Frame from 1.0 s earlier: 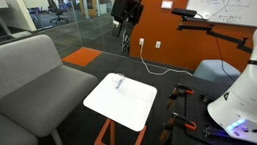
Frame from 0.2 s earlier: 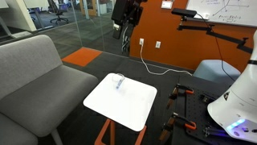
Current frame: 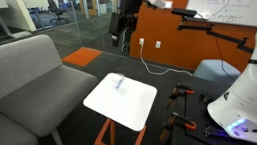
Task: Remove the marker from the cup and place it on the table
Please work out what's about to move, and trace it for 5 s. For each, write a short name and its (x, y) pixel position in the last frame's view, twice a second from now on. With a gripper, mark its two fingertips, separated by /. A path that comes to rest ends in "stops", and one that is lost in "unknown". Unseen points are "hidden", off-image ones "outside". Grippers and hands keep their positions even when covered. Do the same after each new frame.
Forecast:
blue and white marker: (120, 83) (120, 83) (120, 83) (120, 83) (120, 83) (120, 83) (120, 83) (119, 82) (117, 77) (117, 67) (125, 70)
gripper: (126, 42)/(115, 46) (119, 62)/(109, 69) (115, 69)/(108, 73) (117, 69)/(113, 72) (121, 74)/(117, 77) (122, 76)/(118, 79) (122, 78)/(118, 81) (122, 80)/(120, 81) (118, 74)/(116, 75) (117, 61)/(114, 63) (131, 65)/(128, 67)

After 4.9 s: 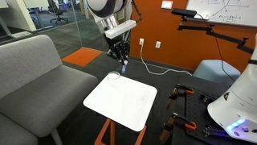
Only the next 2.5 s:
blue and white marker: (125, 67) (126, 80) (128, 89) (131, 90) (131, 91) (128, 93)
gripper: (126, 63)/(123, 65) (132, 79)/(129, 81) (132, 96)/(129, 97) (131, 91)/(129, 92) (131, 94)/(128, 94) (130, 93)/(121, 92)

